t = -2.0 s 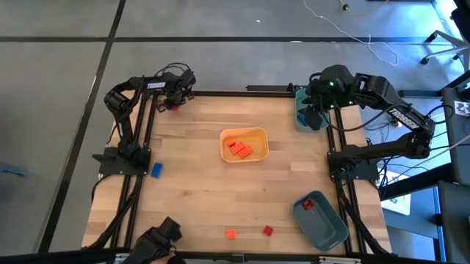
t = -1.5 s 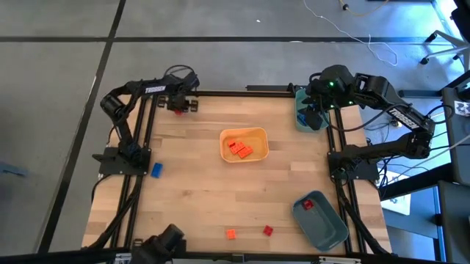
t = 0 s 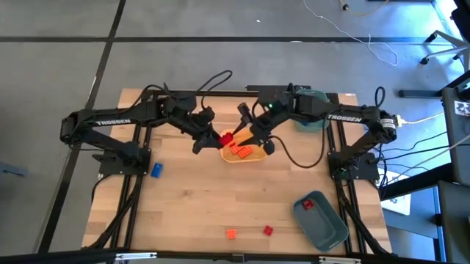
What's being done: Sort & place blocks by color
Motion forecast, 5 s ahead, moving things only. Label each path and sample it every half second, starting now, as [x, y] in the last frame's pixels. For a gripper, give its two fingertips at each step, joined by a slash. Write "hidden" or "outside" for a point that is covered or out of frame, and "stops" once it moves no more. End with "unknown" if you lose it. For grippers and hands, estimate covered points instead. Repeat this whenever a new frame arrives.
long red block: [225, 139] [225, 139] [225, 139] [226, 139] [226, 139] [227, 140] [227, 139] [228, 136] [245, 136] [265, 157] [284, 182]
robot's left gripper: [224, 142]/[224, 146] [224, 143]/[224, 147] [224, 143]/[224, 147] [224, 143]/[224, 147] [225, 143]/[225, 147] [225, 143]/[225, 147] [225, 142]/[225, 147] [226, 133]/[227, 140] [219, 112]/[221, 119] [217, 111]/[218, 119] [217, 118]/[216, 128]
robot's right gripper: [238, 145]/[231, 136] [233, 144]/[227, 134] [233, 144]/[227, 133] [232, 143]/[227, 133] [229, 145]/[224, 135] [226, 144]/[222, 137] [226, 143]/[223, 139] [227, 141]/[225, 136] [244, 138]/[242, 133] [288, 143]/[289, 138] [320, 185]/[322, 180]

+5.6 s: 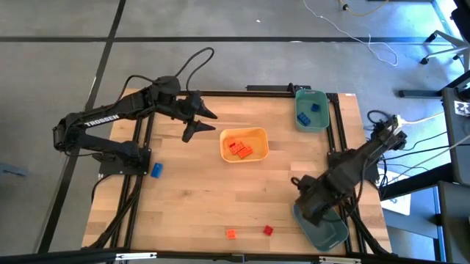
robot's left gripper: [217, 118]/[216, 128] [217, 118]/[215, 128] [217, 118]/[216, 128] [217, 118]/[216, 128] [212, 121]/[211, 131] [174, 141]/[180, 147] [157, 156]/[166, 160] [153, 169]/[162, 173] [155, 172]/[164, 173] [149, 173]/[158, 173] [163, 179]/[173, 179]
robot's right gripper: [321, 207]/[324, 203] [311, 215]/[313, 211] [312, 212]/[315, 208] [315, 220]/[319, 214] [310, 198]/[315, 191] [301, 167]/[306, 160] [294, 140]/[300, 134] [289, 138]/[295, 130] [288, 134]/[294, 127] stops

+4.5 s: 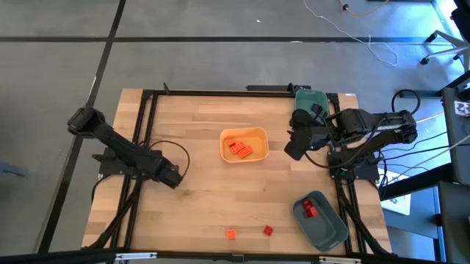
long blue block: hidden hidden hidden hidden hidden hidden [211, 165] [225, 147] [228, 150] [228, 153] [226, 154]
robot's left gripper: [149, 173]/[158, 173] [163, 179]/[173, 179] [160, 174]/[169, 175] [160, 174]/[169, 175] [162, 175]/[171, 176] [173, 175]/[178, 176] [207, 169]/[210, 173] [221, 151]/[223, 157] [225, 154]/[226, 159] stops
robot's right gripper: [288, 132]/[293, 125] [288, 133]/[293, 125] [288, 134]/[292, 126] [287, 134]/[292, 126] [287, 134]/[291, 126] [287, 134]/[291, 126] [271, 138]/[270, 128] [254, 143]/[251, 134] [237, 149]/[233, 141] [230, 155]/[226, 148] [229, 157]/[226, 152]

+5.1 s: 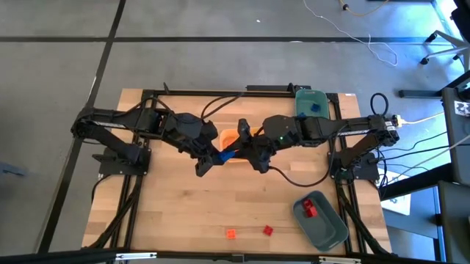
long blue block: [226, 155] [230, 143] [237, 122] hidden hidden hidden hidden hidden hidden [310, 111] [310, 111]
robot's left gripper: [223, 155]/[225, 160] [219, 141]/[222, 151] [196, 111]/[202, 121] [196, 109]/[202, 119] [196, 107]/[202, 117] [197, 107]/[202, 118] [197, 107]/[202, 117] [197, 107]/[202, 117] [199, 121]/[202, 131] [218, 162]/[218, 173] [220, 198]/[220, 209]
robot's right gripper: [229, 157]/[226, 152] [229, 152]/[226, 147] [245, 116]/[245, 110] [286, 89]/[290, 86] [309, 98]/[314, 95] [307, 101]/[311, 99] [311, 109]/[316, 107] [309, 109]/[315, 106] [296, 96]/[301, 92] [303, 116]/[304, 109] [304, 128]/[303, 119]

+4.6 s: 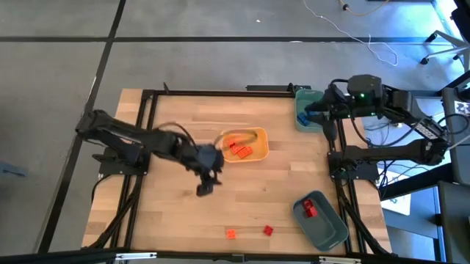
small orange block: [231, 234] [231, 234] [231, 234] [231, 234] [231, 236] [232, 237] hidden hidden hidden [244, 135] [245, 132]
robot's left gripper: [222, 172]/[221, 183] [220, 201]/[220, 212] [229, 219]/[228, 231] [236, 231]/[235, 242] [234, 230]/[233, 242] [233, 232]/[232, 243] [232, 229]/[233, 237] [230, 222]/[231, 228] [242, 185]/[244, 191] [243, 134]/[245, 139] [246, 132]/[247, 137]
robot's right gripper: [303, 118]/[305, 110] [305, 133]/[303, 124] [305, 141]/[302, 132] [306, 142]/[303, 133] [306, 142]/[303, 133] [306, 142]/[303, 133] [306, 142]/[303, 133] [306, 142]/[303, 133] [304, 134]/[303, 124] [297, 125]/[298, 117] [288, 123]/[290, 114]

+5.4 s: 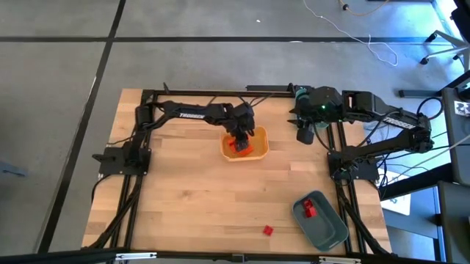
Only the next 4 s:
robot's left gripper: [247, 137]/[248, 142] [247, 136]/[248, 144] [247, 138]/[249, 145] [243, 151]/[243, 160] [238, 170]/[240, 180] [226, 176]/[228, 187] [218, 178]/[220, 190] [209, 177]/[210, 189] [209, 177]/[210, 189]
robot's right gripper: [288, 121]/[290, 113] [288, 122]/[290, 113] [288, 126]/[289, 117] [293, 144]/[291, 136] [291, 163]/[287, 155] [281, 185]/[276, 177] [281, 206]/[274, 200] [273, 225]/[266, 220] [274, 231]/[267, 227]

